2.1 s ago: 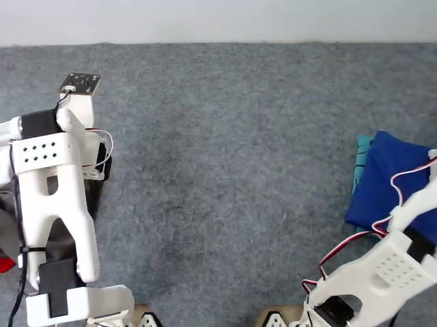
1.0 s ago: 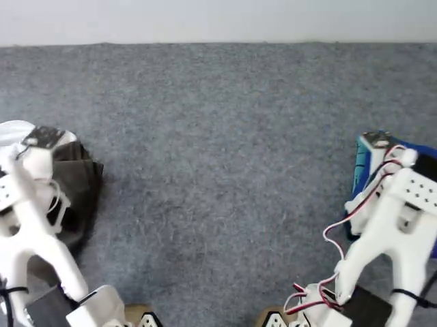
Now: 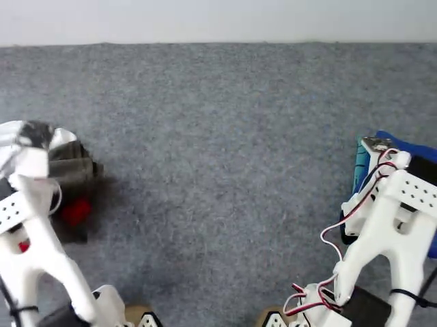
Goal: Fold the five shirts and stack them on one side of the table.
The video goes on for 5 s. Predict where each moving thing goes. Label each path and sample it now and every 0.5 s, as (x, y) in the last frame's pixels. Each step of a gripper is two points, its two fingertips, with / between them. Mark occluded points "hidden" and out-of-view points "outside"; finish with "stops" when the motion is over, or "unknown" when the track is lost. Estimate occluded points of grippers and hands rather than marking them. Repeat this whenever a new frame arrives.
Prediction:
dark olive T-shirt: (48, 201) (85, 194) (139, 203) (150, 205) (150, 205) (150, 205) (150, 205) (152, 203) (170, 191) (211, 163) (224, 133)
left gripper: (42, 204)/(49, 203) (135, 150)/(142, 149) (173, 178)/(181, 178) (114, 186)/(131, 184) (46, 191)/(71, 188) (38, 208)/(60, 206) (38, 208)/(60, 206) (38, 208)/(60, 206) (37, 208)/(60, 205) (36, 205)/(59, 203) (34, 198)/(60, 195)
right gripper: (346, 241)/(358, 236) (346, 241)/(358, 236) (346, 241)/(358, 236) (295, 231)/(305, 222) (239, 219)/(247, 205) (222, 210)/(230, 195) (219, 208)/(225, 199) (225, 192)/(230, 188) (263, 117)/(268, 113) (280, 44)/(286, 40) (267, 10)/(274, 7)

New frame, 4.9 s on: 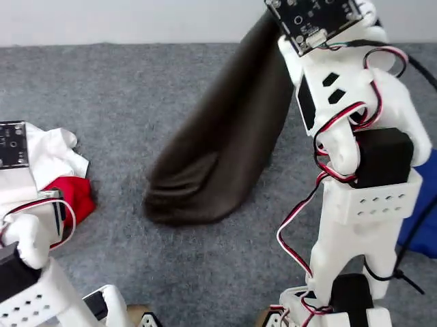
dark olive T-shirt: (224, 136) (225, 119) (221, 121) (225, 112) (198, 138) (237, 130) (248, 131) (251, 129) stops
left gripper: (33, 200)/(58, 198) (41, 189)/(70, 185) (35, 192)/(65, 188) (29, 196)/(57, 191) (36, 203)/(67, 200) (38, 204)/(68, 201) (40, 204)/(70, 202) (40, 204)/(70, 202) (26, 210)/(54, 206) (5, 219)/(30, 210) (4, 218)/(29, 209)
right gripper: (274, 12)/(281, 8) (236, 0)/(246, 0) outside outside outside (277, 11)/(284, 10) (322, 53)/(330, 47) (290, 97)/(304, 84) (219, 156)/(233, 142) (208, 190)/(218, 182) (219, 197)/(225, 193)

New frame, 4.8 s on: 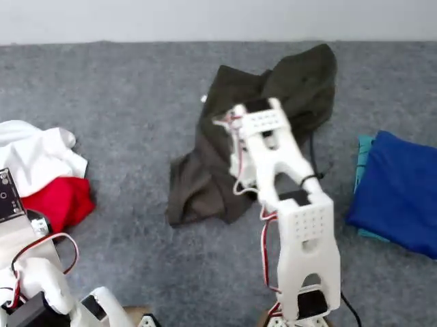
dark olive T-shirt: (252, 131) (252, 131) (249, 133) (248, 134) (251, 133) (265, 123) (277, 126) (283, 135) (284, 139) stops
left gripper: (4, 218)/(29, 209) (4, 218)/(29, 209) (4, 218)/(29, 209) (4, 218)/(29, 209) (6, 217)/(31, 208) (17, 209)/(43, 202) (68, 195)/(94, 194) (127, 168)/(151, 171) (178, 145)/(199, 150) (209, 141)/(222, 142) (213, 155)/(220, 155)
right gripper: (240, 189)/(245, 185) (189, 210)/(196, 204) (159, 225)/(170, 219) (156, 220)/(165, 215) (165, 206)/(171, 202) (195, 175)/(201, 171) (264, 208)/(270, 204) (303, 225)/(308, 220) (315, 228)/(320, 224) (318, 230)/(324, 226) (323, 225)/(329, 221)

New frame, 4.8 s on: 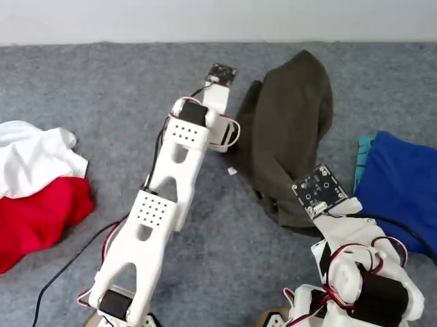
dark olive T-shirt: (285, 142) (278, 144) (270, 146) (263, 149) (270, 155) (270, 156) (270, 156) (270, 149) (284, 138) (262, 139) (229, 167)
left gripper: (221, 149)/(227, 149) (202, 165)/(209, 164) (182, 182)/(192, 180) (163, 199)/(175, 196) (168, 210)/(186, 215) (197, 219)/(206, 231) (206, 222)/(211, 227) (189, 185)/(195, 187) (158, 122)/(165, 122) (110, 71)/(109, 53) (33, 91)/(22, 63)
right gripper: (318, 230)/(324, 226) (331, 217)/(337, 213) (345, 204)/(350, 199) (358, 191)/(363, 185) (365, 198)/(371, 193) (366, 200)/(371, 195) (366, 200)/(371, 195) (366, 200)/(371, 195) (411, 159)/(420, 155) (423, 120)/(433, 115) (426, 140)/(435, 135)

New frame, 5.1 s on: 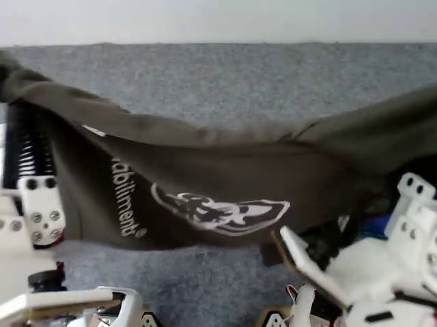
dark olive T-shirt: (222, 174) (226, 184) (229, 185) (229, 171) (232, 159) (235, 166) (232, 192) (230, 204) (229, 207) (227, 209) (227, 210)
left gripper: (16, 99)/(3, 69) (28, 117)/(16, 94) (51, 112)/(42, 96) (91, 73)/(90, 64) (113, 59)/(116, 54) (123, 88)/(126, 85) (125, 146)/(130, 145) (122, 180)/(127, 181) (118, 198)/(124, 199) (115, 217)/(121, 218) (109, 219)/(121, 228)
right gripper: (427, 146)/(436, 142) (424, 109)/(434, 104) (399, 80)/(409, 74) (340, 61)/(348, 55) (324, 43)/(330, 37) (324, 67)/(331, 62) (312, 141)/(318, 137) (306, 186)/(312, 182) (304, 212)/(309, 209) (301, 239)/(306, 236) (299, 245)/(309, 240)

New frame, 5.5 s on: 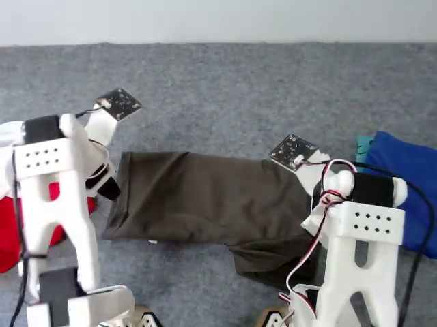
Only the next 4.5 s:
left gripper: (100, 189)/(117, 198) (97, 162)/(115, 159) (135, 168)/(147, 162) (122, 149)/(135, 142) (111, 137)/(125, 128) (115, 146)/(129, 137) (118, 154)/(132, 146) (119, 158)/(134, 149) (128, 158)/(142, 150) (165, 174)/(179, 168)
right gripper: (306, 230)/(321, 221) (307, 196)/(322, 189) (290, 191)/(304, 184) (297, 186)/(311, 181) (302, 188)/(315, 184) (296, 217)/(309, 212) (289, 246)/(302, 240) (286, 252)/(297, 246) (289, 255)/(301, 254) (323, 247)/(335, 244)

